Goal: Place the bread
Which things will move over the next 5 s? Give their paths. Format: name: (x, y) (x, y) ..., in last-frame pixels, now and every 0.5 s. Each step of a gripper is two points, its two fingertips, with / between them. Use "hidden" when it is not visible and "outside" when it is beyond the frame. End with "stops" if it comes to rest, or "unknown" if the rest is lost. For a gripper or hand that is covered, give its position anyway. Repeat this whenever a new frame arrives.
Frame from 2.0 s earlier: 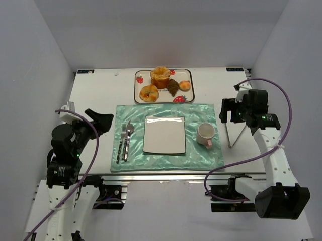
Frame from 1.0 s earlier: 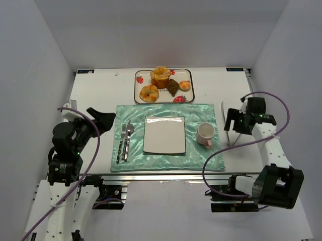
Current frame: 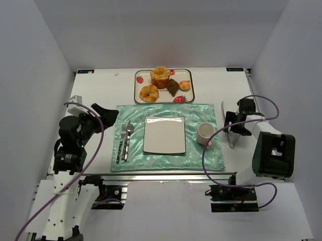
metal tongs: (234, 125) (232, 120) (233, 117) (233, 119) (230, 116) (227, 112) (227, 100) (229, 93) (227, 94) stops
robot's right gripper: (227, 132)/(242, 134) (227, 127)/(242, 130) (229, 124)/(239, 126) (232, 124)/(235, 125) (230, 125)/(234, 125) (227, 120)/(232, 117) (228, 111)/(230, 111) (231, 100)/(234, 98) (229, 100)/(234, 98) stops

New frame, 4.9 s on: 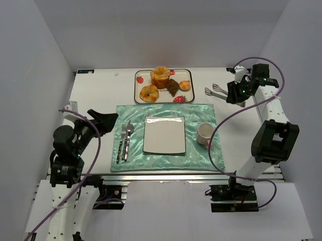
metal tongs: (225, 95) (223, 93) (216, 89) (199, 85) (193, 86) (187, 87) (186, 88) (187, 93) (187, 118) (189, 127) (188, 129)
brown croissant: (173, 87) (173, 87) (173, 87) (173, 87) (173, 87) (173, 87) (173, 87) (171, 93) (166, 119) (168, 130) (168, 131)
robot's right gripper: (227, 101)/(234, 98) (226, 100)/(233, 97) (219, 96)/(226, 92) (202, 92)/(208, 86) (195, 92)/(201, 86) (190, 94)/(196, 88) (192, 93)/(196, 89) (192, 91)/(196, 86) (195, 117)/(198, 112) (196, 135)/(199, 129) (194, 134)/(197, 127)

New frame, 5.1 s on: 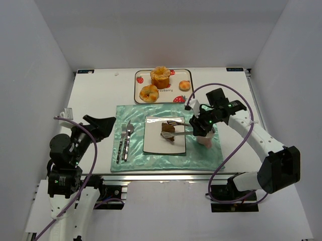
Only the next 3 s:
metal tongs: (188, 129) (187, 122) (194, 108) (217, 94) (236, 108) (236, 119) (234, 119)
robot's right gripper: (194, 134)/(197, 127) (193, 132)/(196, 124) (195, 114)/(199, 106) (221, 100)/(227, 96) (235, 118)/(242, 117) (232, 127)/(244, 127) (233, 121)/(248, 119)

